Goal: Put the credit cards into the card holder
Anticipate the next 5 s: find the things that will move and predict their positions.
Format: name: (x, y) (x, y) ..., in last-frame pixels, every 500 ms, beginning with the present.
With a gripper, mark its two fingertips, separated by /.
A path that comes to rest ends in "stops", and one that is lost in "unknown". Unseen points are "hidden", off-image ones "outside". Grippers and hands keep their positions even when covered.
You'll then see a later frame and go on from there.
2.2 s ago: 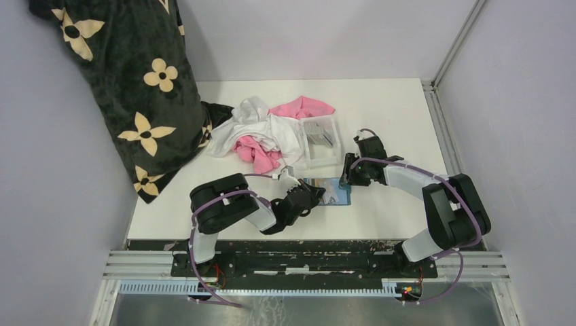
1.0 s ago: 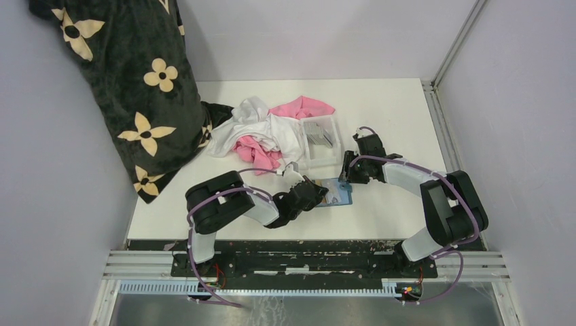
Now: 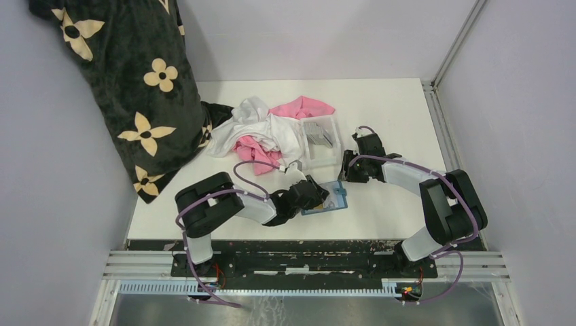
robot's left gripper: (323, 194)/(327, 192) (314, 193)/(321, 191) (309, 192)/(318, 189) (295, 193)/(302, 190) (283, 201)/(290, 198) (287, 199)/(295, 196) (293, 197)/(300, 194) (295, 192)/(302, 189) (308, 186)/(314, 183) (314, 187)/(320, 185) (314, 188)/(319, 185)
robot's right gripper: (338, 179)/(347, 180) (337, 179)/(346, 180) (337, 179)/(346, 180) (336, 181)/(345, 182) (336, 184)/(349, 186) (332, 192)/(343, 194) (329, 192)/(339, 195) (328, 193)/(339, 196) stops

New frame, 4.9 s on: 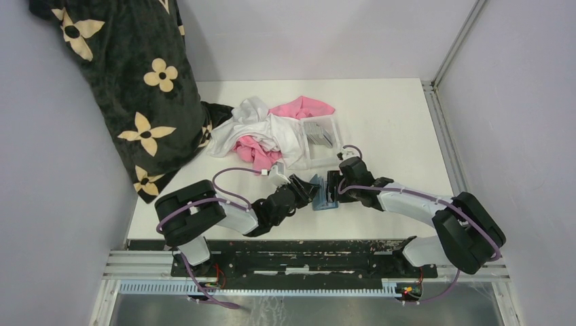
robot's right gripper: (325, 197)/(339, 196) (327, 194)/(342, 192) (328, 189)/(340, 186) (335, 186)/(341, 185) (337, 185)/(342, 184) (337, 184)/(341, 183) (338, 184)/(338, 184) (331, 184)/(331, 184) (326, 188)/(326, 188) stops

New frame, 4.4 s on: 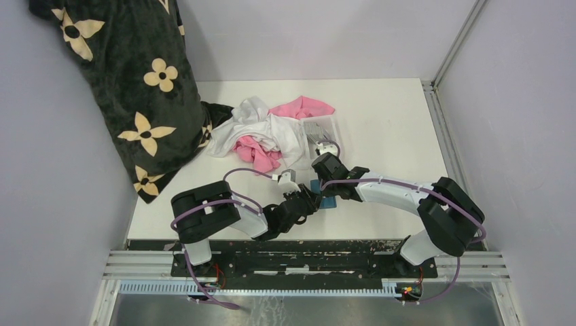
robot's right gripper: (324, 189)/(324, 189) (324, 189)/(324, 189) (322, 189)/(322, 189) (322, 190)/(322, 190) (324, 191)/(324, 191) (323, 192)/(323, 192) (323, 193)/(323, 193) (325, 195)/(329, 196) (325, 197)/(330, 196) (321, 193)/(329, 192) (326, 187)/(338, 186)

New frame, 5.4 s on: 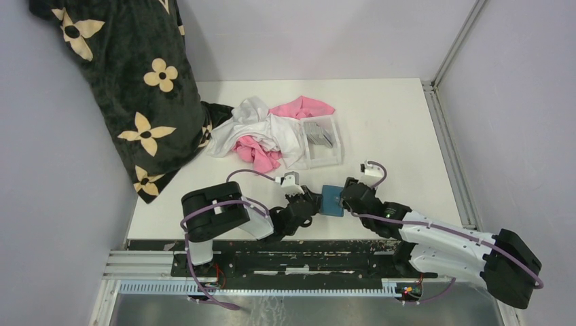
robot's left gripper: (318, 195)/(321, 195) (319, 196)/(322, 195) (321, 196)/(323, 196) (321, 201)/(323, 201) (316, 205)/(319, 205) (304, 209)/(307, 209) (309, 213)/(311, 213) (318, 213)/(319, 212) stops
robot's right gripper: (341, 194)/(354, 196) (340, 198)/(353, 201) (340, 197)/(353, 199) (351, 201)/(352, 201) (343, 198)/(344, 199) (333, 193)/(335, 193) (331, 179)/(346, 177) (331, 193)/(343, 188) (330, 203)/(340, 196) (328, 198)/(336, 194) (332, 196)/(333, 195)

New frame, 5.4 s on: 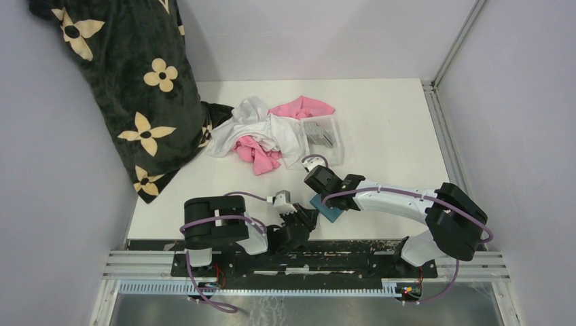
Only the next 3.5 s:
robot's left gripper: (315, 210)/(317, 210) (316, 209)/(318, 208) (315, 208)/(318, 208) (315, 208)/(318, 207) (315, 208)/(318, 207) (315, 207)/(318, 207) (310, 193)/(313, 192) (320, 187)/(323, 186)
robot's right gripper: (333, 196)/(333, 196) (331, 198)/(331, 198) (331, 201)/(331, 201) (330, 201)/(330, 201) (329, 200)/(329, 200) (325, 203)/(332, 197) (324, 190)/(339, 182) (342, 176)/(365, 173)

